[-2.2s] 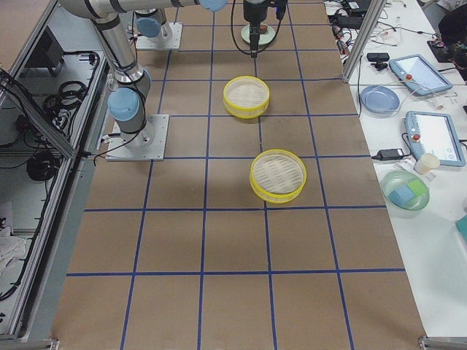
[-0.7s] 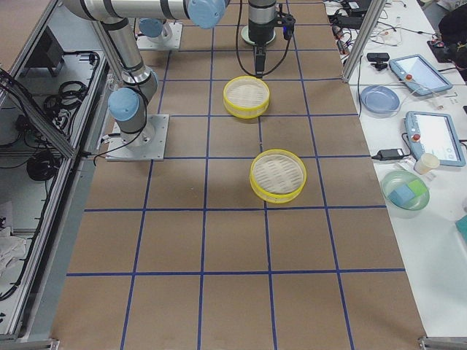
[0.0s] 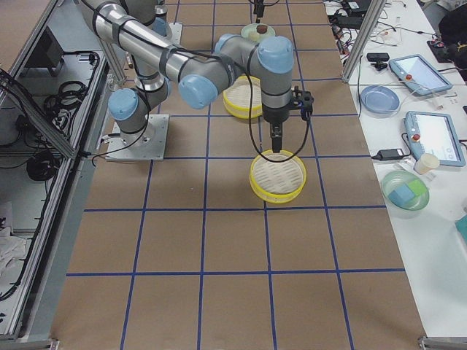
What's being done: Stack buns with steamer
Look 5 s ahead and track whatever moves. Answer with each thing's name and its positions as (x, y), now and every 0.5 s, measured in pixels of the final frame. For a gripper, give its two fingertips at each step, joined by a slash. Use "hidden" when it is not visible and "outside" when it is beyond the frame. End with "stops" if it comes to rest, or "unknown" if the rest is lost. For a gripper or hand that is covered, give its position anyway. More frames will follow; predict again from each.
yellow steamer tray: (278, 176) (278, 176) (278, 176) (272, 176) (267, 170) (265, 154) (263, 139) (260, 127) (258, 115) (258, 106) (257, 99)
white bun: (254, 35) (254, 35) (254, 35) (256, 34) (257, 37) (255, 48) (254, 54) hidden hidden hidden hidden
robot's left gripper: (255, 15)/(257, 23) (252, 26)/(254, 34) (252, 30)/(254, 37) (254, 34)/(255, 36) (259, 31)/(259, 32) (257, 39)/(257, 39) (254, 59)/(254, 60) (251, 77)/(252, 78) (247, 77)/(254, 82) (246, 75)/(255, 82) (250, 67)/(259, 73)
robot's right gripper: (277, 131)/(278, 153) (283, 170)/(288, 191) (277, 181)/(282, 201) (276, 193)/(278, 199) (275, 194)/(276, 196) (273, 177)/(274, 179) (270, 158)/(270, 160) (264, 144)/(264, 146) (260, 132)/(260, 134) (259, 124)/(258, 125) (257, 120)/(257, 122)

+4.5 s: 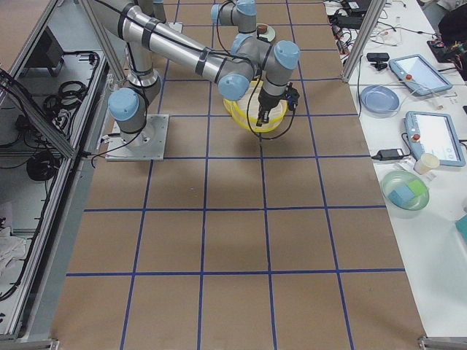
yellow steamer tray: (258, 106) (257, 99) (255, 91) (252, 87) (249, 84) (248, 84) stops
brown bun: (262, 29) hidden hidden hidden hidden hidden hidden hidden hidden hidden (266, 19)
robot's left gripper: (246, 75)/(255, 82) (250, 68)/(258, 75) (257, 36)/(262, 44) (260, 8)/(262, 17) (261, 6)/(263, 15) (263, 14)/(264, 22) (261, 22)/(262, 30) (260, 25)/(262, 32) (262, 27)/(262, 28) (263, 26)/(263, 26) (265, 22)/(265, 22)
robot's right gripper: (259, 124)/(259, 126) (257, 121)/(257, 122) (254, 109)/(254, 110) (248, 99)/(248, 100) (245, 99)/(245, 100) (246, 99)/(246, 100) (246, 99)/(246, 100) (245, 98)/(245, 99) (247, 96)/(247, 98) (247, 98)/(247, 99) (245, 100)/(245, 101)

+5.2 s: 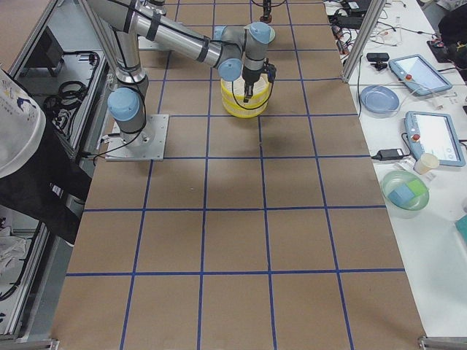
brown bun: (266, 19) (265, 17) (264, 15) (263, 13) hidden (252, 50) (252, 58) (251, 69) (246, 77) (236, 78) (234, 79)
robot's left gripper: (265, 19)/(265, 20) (266, 14)/(266, 15) (264, 14)/(264, 14) (262, 13)/(262, 14) (260, 20)/(260, 20) (254, 41)/(255, 41) (250, 61)/(251, 62) (248, 72)/(250, 75) (246, 69)/(252, 76) (250, 62)/(255, 70) (260, 24)/(263, 32)
robot's right gripper: (246, 100)/(246, 102) (249, 99)/(249, 100) (247, 101)/(247, 102) (247, 100)/(247, 104) (258, 68)/(258, 81) (260, 36)/(259, 50) (258, 34)/(255, 49) (253, 37)/(250, 51) (251, 38)/(251, 53) stops

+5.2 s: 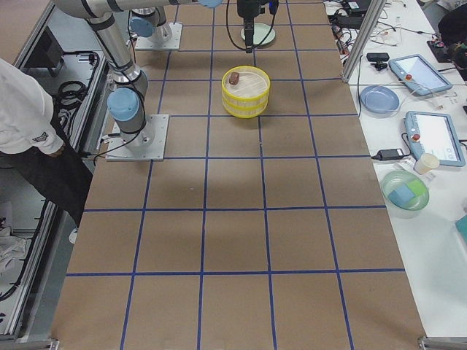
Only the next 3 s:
robot's left gripper: (260, 9)/(263, 16) outside outside outside stops

